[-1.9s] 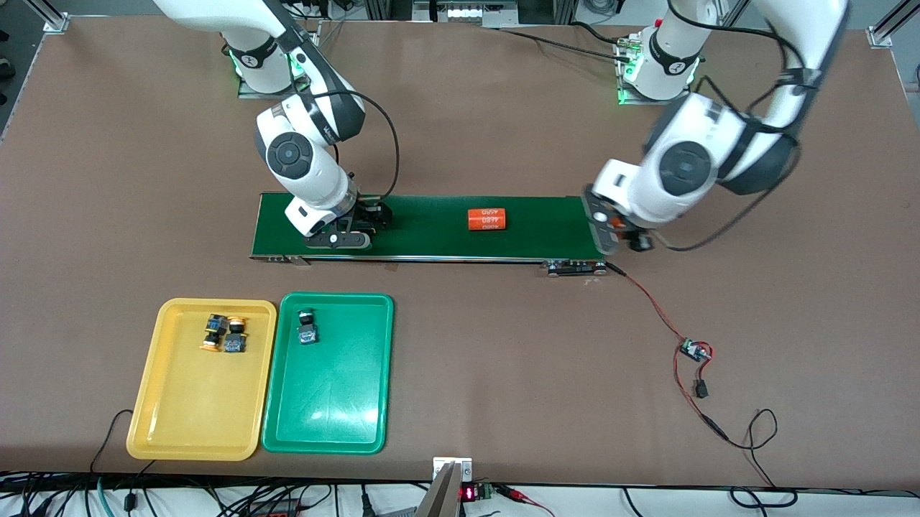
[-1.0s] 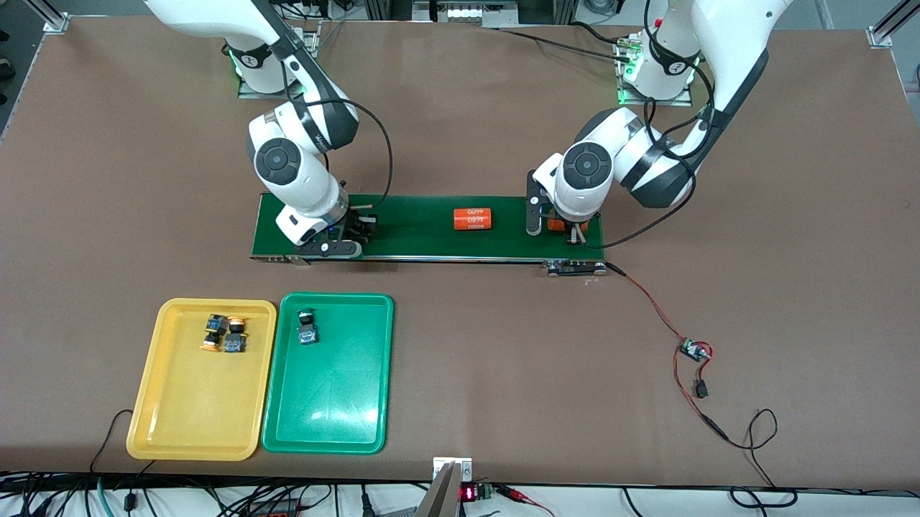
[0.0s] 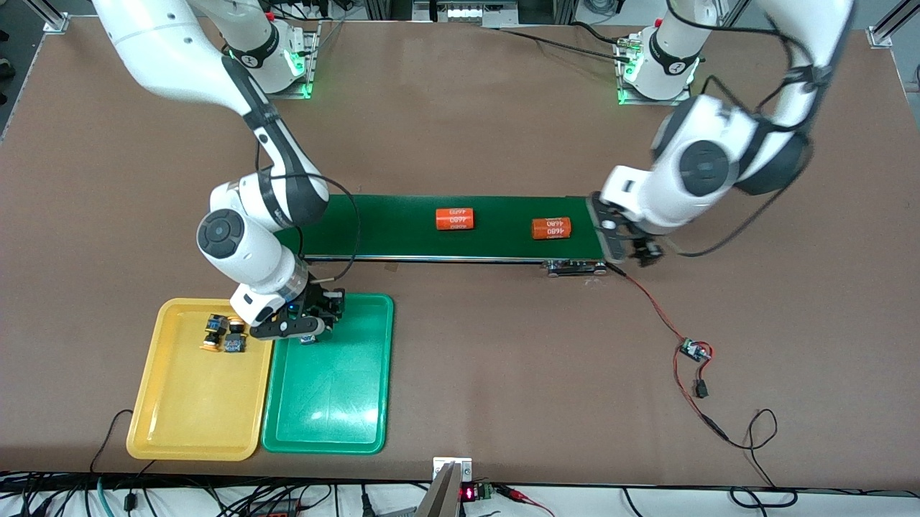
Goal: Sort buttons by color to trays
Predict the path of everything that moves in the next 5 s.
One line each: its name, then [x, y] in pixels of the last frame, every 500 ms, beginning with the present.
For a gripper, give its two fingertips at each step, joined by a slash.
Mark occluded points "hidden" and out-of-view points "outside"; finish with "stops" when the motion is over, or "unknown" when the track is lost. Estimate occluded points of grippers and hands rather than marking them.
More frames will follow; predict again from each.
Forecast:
orange cylinder with white print: [454, 218] [447, 218] [438, 218] [429, 218] [421, 218] [412, 218] [403, 218] [395, 218] [385, 218] [377, 217] [368, 217]
orange cylinder with white print: [551, 228] [542, 225] [534, 225] [527, 225] [517, 225] [509, 225] [499, 225] [491, 225] [481, 225] [473, 225] [465, 225]
green push button with black body: [331, 313] [335, 328] stops
robot's left gripper: [615, 215]/[630, 254] [690, 225]/[728, 253] [748, 190]/[800, 194] [777, 179]/[835, 180] [779, 187]/[837, 188] [774, 186]/[834, 189] [766, 185]/[826, 189] stops
robot's right gripper: [320, 316]/[338, 315] [318, 326]/[338, 324] [303, 330]/[342, 326] [241, 321]/[285, 319] [131, 257]/[181, 262] [82, 183]/[137, 190] [88, 184]/[142, 192] stops

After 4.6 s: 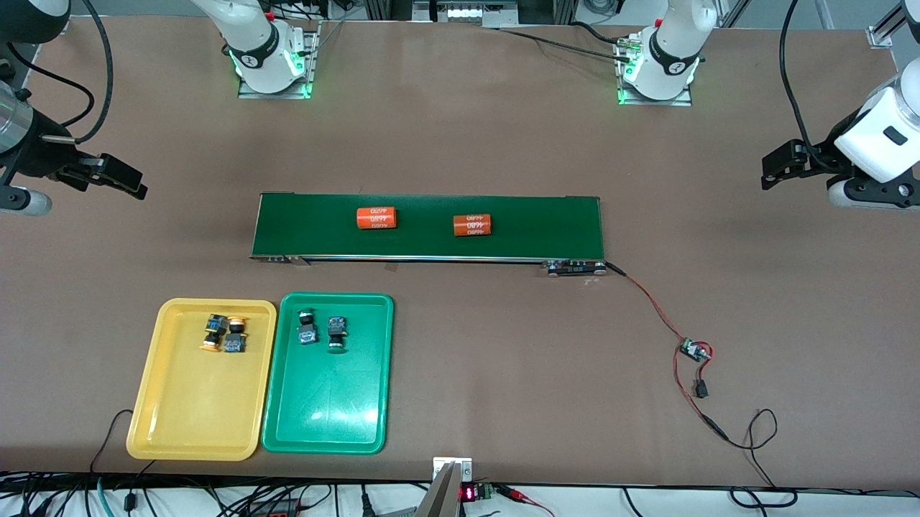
orange cylinder with white print: [375, 217] [367, 217] [359, 217] [351, 217] [342, 217] [334, 217] [326, 217] [317, 217] [309, 216] [299, 215] [291, 215]
orange cylinder with white print: [471, 225] [463, 225] [455, 224] [447, 224] [437, 224] [429, 224] [420, 224] [412, 224] [403, 224] [394, 224] [386, 224]
robot's left gripper: [765, 185]/[824, 189] [764, 185]/[823, 189] [763, 183]/[823, 187] [762, 183]/[822, 187] [758, 179]/[818, 185] [757, 181]/[817, 188] [749, 180]/[809, 188] [749, 180]/[808, 188] [748, 180]/[808, 189] [733, 178]/[793, 186] [735, 179]/[795, 186]

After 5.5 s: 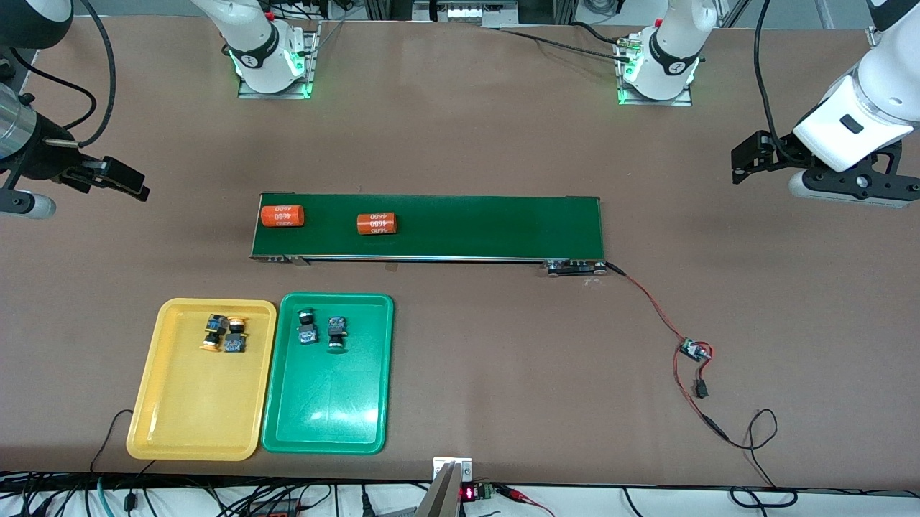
orange cylinder with white print: [282, 215] [273, 215] [264, 215] [255, 216] [232, 232] [216, 242] stops
orange cylinder with white print: [377, 224] [367, 224] [359, 224] [349, 224] [340, 224] [331, 223] [321, 223] [311, 223] [303, 223] [293, 223] [285, 223]

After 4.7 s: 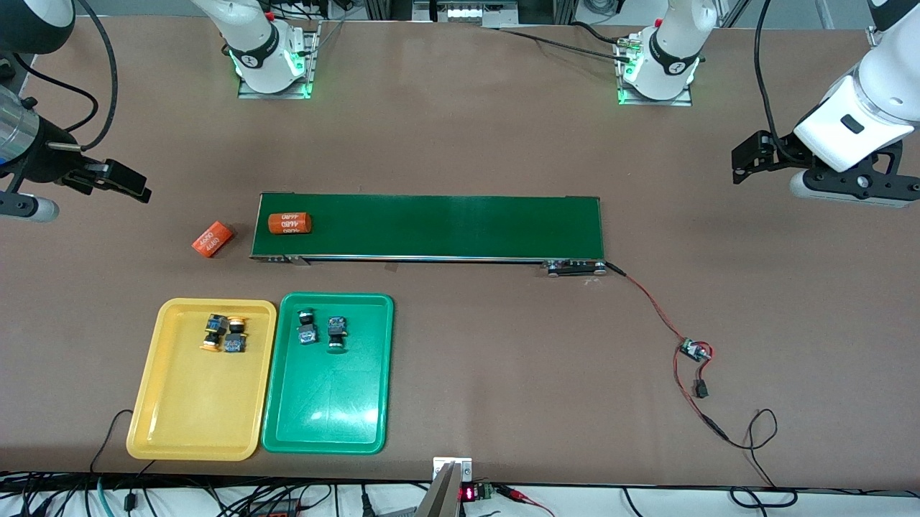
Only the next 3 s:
orange cylinder with white print: [211, 238] [211, 238] [211, 238] [211, 238] [211, 238] [207, 232] [200, 223]
orange cylinder with white print: [289, 223] [281, 223] [272, 223] [263, 226] [254, 232] [238, 247] [220, 266]

